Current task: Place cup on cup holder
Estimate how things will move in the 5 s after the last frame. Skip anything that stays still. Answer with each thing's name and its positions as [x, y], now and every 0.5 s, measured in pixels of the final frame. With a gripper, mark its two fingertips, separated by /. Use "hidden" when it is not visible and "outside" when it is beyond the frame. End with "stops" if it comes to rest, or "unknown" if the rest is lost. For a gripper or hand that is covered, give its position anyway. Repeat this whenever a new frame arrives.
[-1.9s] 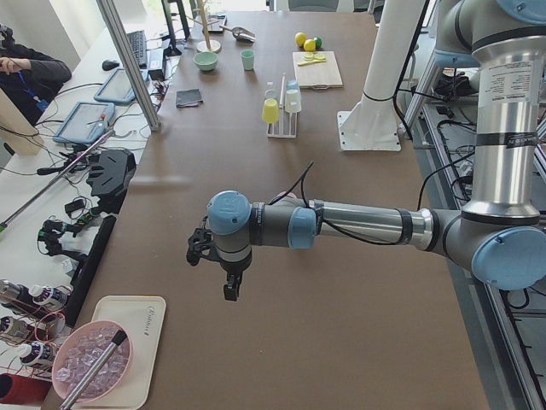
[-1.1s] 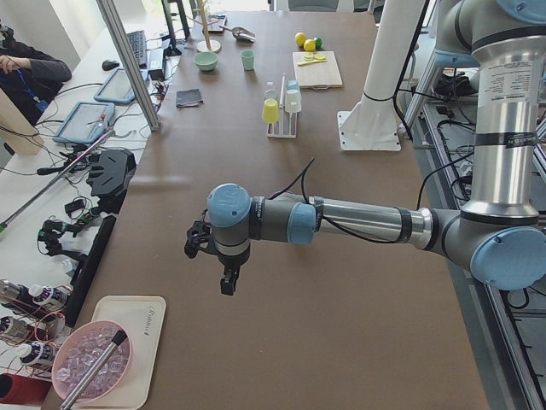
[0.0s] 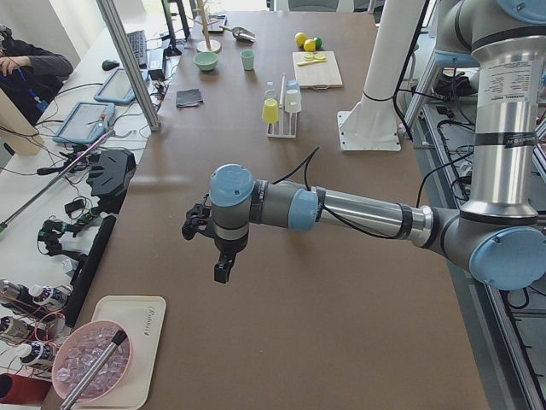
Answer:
robot's left gripper: [225, 279]/[237, 251] [221, 263]/[235, 237] [215, 244]/[231, 223] [220, 227]/[239, 211] [237, 209]/[257, 199] [256, 195]/[278, 188] [264, 189]/[286, 186] [268, 190]/[290, 187] [274, 194]/[296, 191] [276, 200]/[298, 197] [275, 205]/[297, 202]
robot's right gripper: [270, 8]/[270, 1] [270, 14]/[268, 7] [263, 21]/[261, 13] [261, 35]/[256, 27] [251, 47]/[246, 39] [245, 56]/[238, 48] [248, 57]/[238, 50] [248, 59]/[237, 52] [251, 59]/[239, 53] stops

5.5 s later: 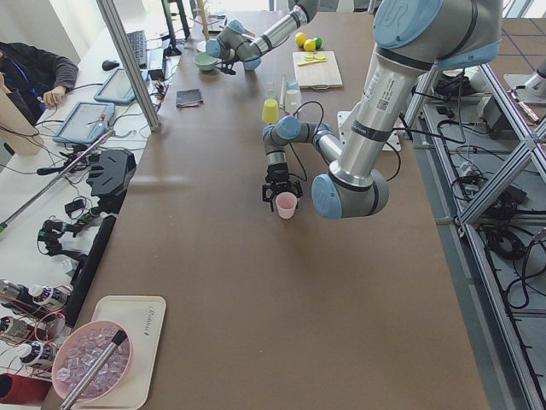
pink cup: [287, 205] [286, 206] [286, 207] [286, 208] [285, 207] [274, 204] [246, 198] [235, 185] [229, 171] [225, 164] [222, 160]
green cup: [247, 60] hidden hidden hidden hidden hidden [243, 58] [237, 57] [231, 57] [232, 54] [234, 51]
robot's left gripper: [274, 212]/[296, 209] [273, 214]/[296, 211] [274, 218]/[297, 215] [275, 220]/[296, 217] [277, 218]/[294, 216] [260, 213]/[279, 212] [236, 206]/[255, 207] [219, 192]/[239, 194] [216, 176]/[235, 180] [211, 167]/[230, 172] [208, 163]/[226, 168]
robot's right gripper: [254, 61]/[242, 57] [255, 61]/[242, 58] [256, 62]/[243, 60] [257, 63]/[244, 61] [257, 63]/[245, 62] [256, 61]/[246, 61] [250, 58]/[239, 57] [245, 65]/[234, 62] [238, 62]/[228, 59] [236, 58]/[226, 55] [237, 53]/[228, 51]

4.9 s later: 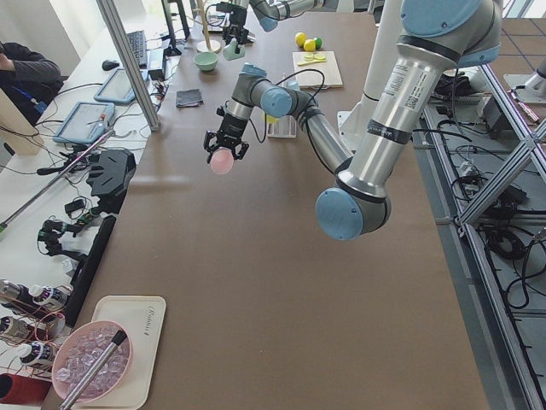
pink cup: [222, 161] [223, 159] [224, 157] [224, 156] [223, 152] [225, 144] [229, 135] [242, 128] [253, 119] [262, 109] [270, 103]
green cup: [233, 50] [238, 55] [244, 59] [259, 64] [267, 67] [269, 70] [270, 73] [270, 75] [270, 75] [270, 75] [271, 81]
robot's left gripper: [209, 164]/[227, 168] [209, 159]/[227, 162] [211, 160]/[228, 163] [210, 159]/[227, 161] [211, 153]/[228, 156] [211, 146]/[228, 149] [216, 135]/[232, 138] [229, 126]/[245, 129] [240, 119]/[255, 121] [253, 106]/[269, 107] [259, 104]/[274, 104]
robot's right gripper: [237, 53]/[228, 51] [237, 52]/[228, 50] [252, 62]/[240, 61] [267, 64]/[253, 63] [274, 70]/[259, 69] [274, 72]/[260, 71] [275, 75]/[261, 74] stops

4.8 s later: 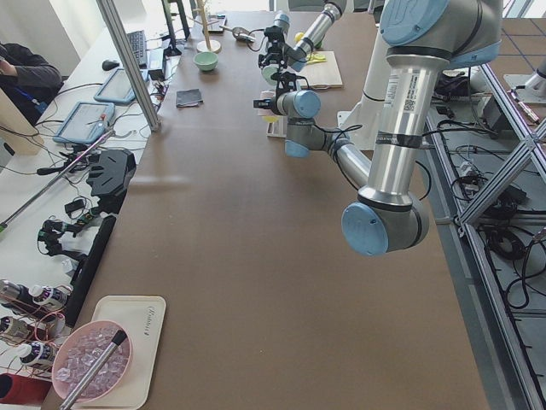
pink cup: [267, 103] [273, 103] [287, 92] [291, 92] [292, 95] [292, 101] [292, 107] stops
green cup: [270, 75] [272, 87] stops
robot's left gripper: [257, 105]/[272, 105] [262, 104]/[278, 104] [276, 94]/[291, 95] [289, 82]/[305, 81] [287, 83]/[302, 82] [285, 89]/[299, 87] [285, 90]/[300, 89] [285, 91]/[300, 90] [284, 92]/[301, 90] [283, 91]/[302, 90] [276, 90]/[295, 89]
robot's right gripper: [277, 75]/[264, 74] [280, 73]/[262, 72] [279, 70]/[261, 69] [271, 63]/[253, 62] [257, 57]/[243, 55] [258, 48]/[250, 44] [263, 36]/[260, 30] [269, 25]/[270, 17] [276, 17]/[278, 8] [279, 12]/[281, 5] [282, 10]/[282, 3]

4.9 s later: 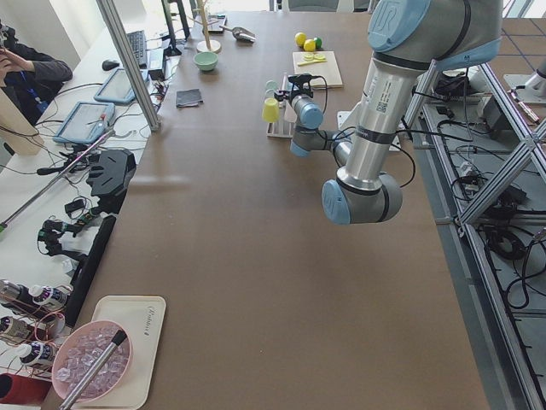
robot's left gripper: [278, 90]/[298, 88] [257, 100]/[277, 98] [229, 129]/[248, 129] [221, 159]/[240, 159] [218, 172]/[236, 170] [212, 191]/[227, 180] [207, 209]/[217, 189] [226, 253]/[230, 226] [236, 279]/[244, 250] stops

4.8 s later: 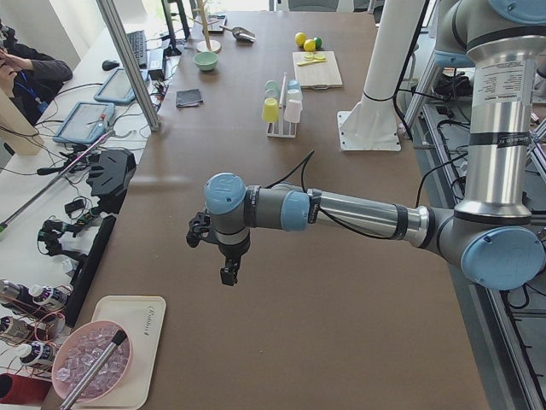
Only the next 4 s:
robot's left gripper: [234, 281]/[244, 252] [235, 281]/[243, 252] [235, 279]/[243, 250] [234, 279]/[242, 250] [233, 280]/[241, 251] [233, 284]/[241, 254] [230, 292]/[239, 262] stops

